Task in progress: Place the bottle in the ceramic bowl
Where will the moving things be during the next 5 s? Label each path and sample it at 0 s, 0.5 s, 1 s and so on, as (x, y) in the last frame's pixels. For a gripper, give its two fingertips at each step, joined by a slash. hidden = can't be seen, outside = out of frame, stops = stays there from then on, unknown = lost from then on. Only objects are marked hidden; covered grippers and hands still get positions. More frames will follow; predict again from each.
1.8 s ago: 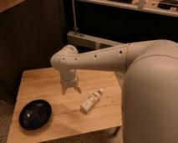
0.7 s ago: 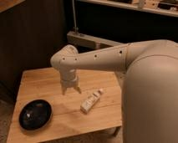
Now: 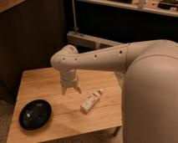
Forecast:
robot's right gripper: (63, 93)/(80, 91) (63, 93)/(80, 91) (64, 94)/(80, 90) (68, 97)/(79, 86) (72, 98)/(79, 85) (73, 98)/(79, 84) (73, 98)/(78, 84) (73, 98)/(78, 84) (73, 98)/(79, 85) (73, 96)/(78, 82) (74, 87)/(70, 73)

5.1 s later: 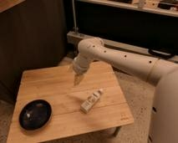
white plastic bottle: (92, 101) (92, 101) (92, 101) (92, 101) (92, 101) (92, 101) (92, 101) (93, 102) (93, 103) (93, 103) (87, 104)
robot's right gripper: (75, 86)/(69, 72) (84, 88)/(74, 75) (89, 97)/(79, 84) (88, 99)/(79, 86) (92, 100)/(81, 89) (103, 105)/(90, 97) (103, 107)/(90, 99) (100, 105)/(86, 98) (99, 105)/(86, 98) (99, 106)/(88, 100) (88, 104)/(86, 102)

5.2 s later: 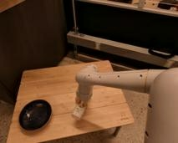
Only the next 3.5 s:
white plastic bottle: (83, 105) (69, 106) (57, 107) (53, 105) (49, 103) (44, 105) (40, 108) (34, 114)
robot's right gripper: (82, 105)/(81, 105) (65, 108)/(64, 108) (53, 108)/(52, 108) (47, 107)/(46, 106) (48, 104)/(43, 101) (50, 107)/(33, 101) (49, 109)/(31, 103) (49, 109)/(31, 103)

